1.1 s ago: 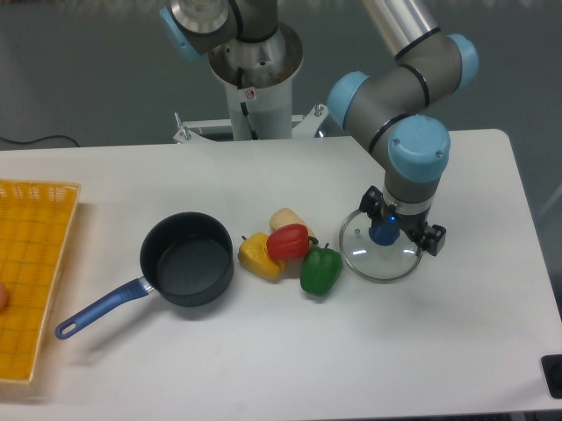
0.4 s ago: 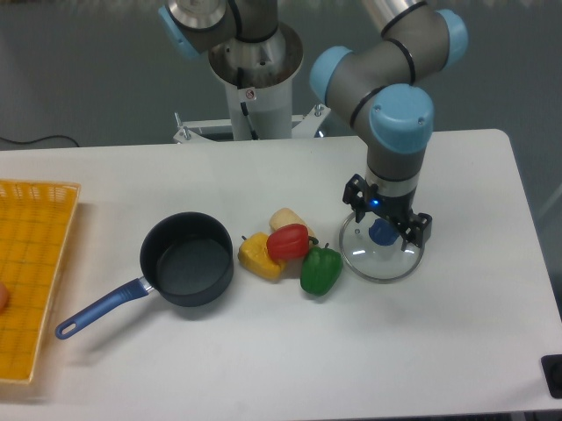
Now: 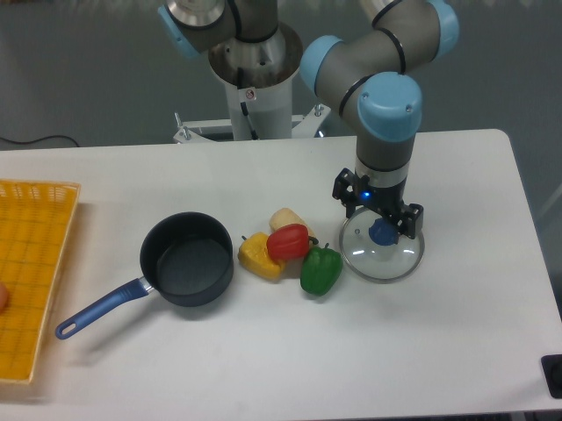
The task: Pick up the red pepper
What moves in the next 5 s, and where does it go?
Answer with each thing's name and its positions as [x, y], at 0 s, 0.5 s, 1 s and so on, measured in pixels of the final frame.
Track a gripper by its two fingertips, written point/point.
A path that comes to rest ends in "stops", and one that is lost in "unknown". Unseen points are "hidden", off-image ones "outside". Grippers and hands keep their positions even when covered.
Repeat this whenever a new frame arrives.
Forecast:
gripper: [396, 238]/[353, 214] [375, 246]/[328, 226] [352, 246]/[305, 228] [335, 253]/[295, 229] [328, 246]/[302, 210] [320, 257]/[294, 221] [310, 260]/[286, 223] [302, 258]/[277, 222] [300, 259]/[277, 225] [295, 253]/[281, 232] [298, 253]/[283, 233]

